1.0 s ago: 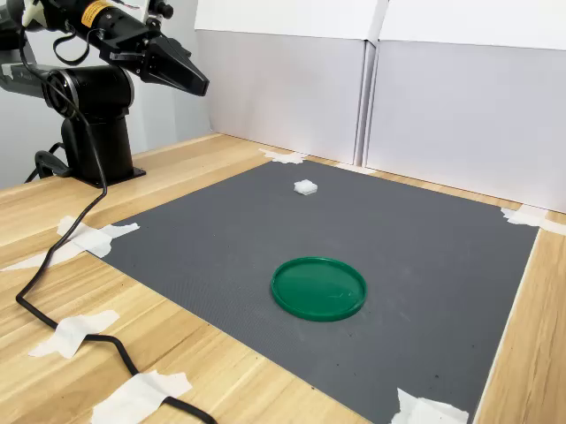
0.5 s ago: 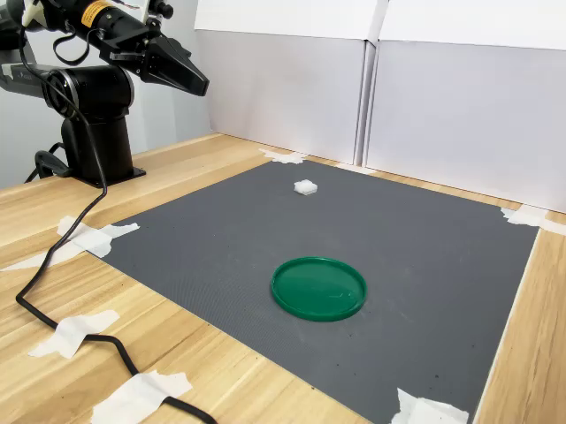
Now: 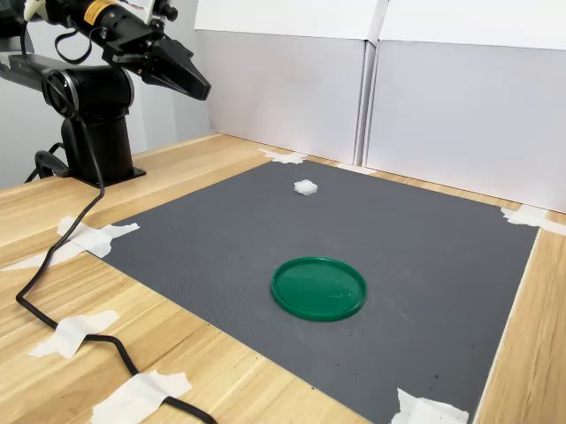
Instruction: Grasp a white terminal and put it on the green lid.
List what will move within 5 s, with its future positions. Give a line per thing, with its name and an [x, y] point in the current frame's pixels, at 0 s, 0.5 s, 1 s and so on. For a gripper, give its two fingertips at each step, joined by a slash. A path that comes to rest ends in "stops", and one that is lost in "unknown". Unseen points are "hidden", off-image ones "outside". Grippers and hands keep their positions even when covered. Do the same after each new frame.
black robot gripper: [206, 91]/[206, 94] [221, 61]/[221, 63] [230, 44]/[231, 47] [244, 42]/[246, 43] [251, 59]/[266, 61] [276, 88]/[295, 93] [305, 113]/[328, 119] [296, 149]/[320, 158] [297, 168]/[320, 178] [290, 179]/[313, 191] [297, 182]/[321, 193]

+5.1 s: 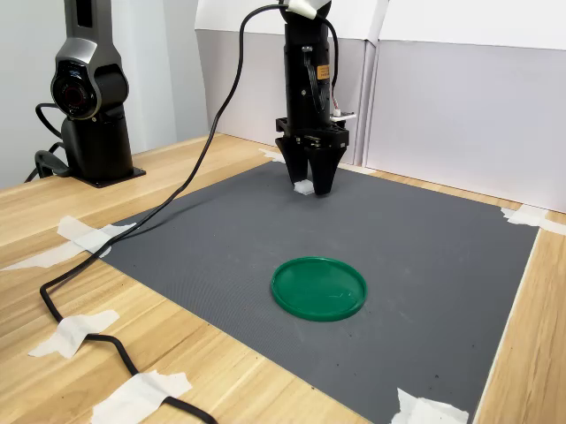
white terminal: [305, 187] [305, 187] [305, 187] hidden hidden [312, 164] [325, 225] [321, 263] [314, 276] stops
black robot gripper: [299, 182]/[323, 193] [290, 185]/[311, 197] [291, 185]/[310, 196] [313, 151]/[327, 158] [334, 116]/[344, 120] [306, 170]/[305, 176] [319, 229]/[319, 236] [315, 263]/[317, 273] [311, 241]/[319, 256] [317, 199]/[329, 216] outside

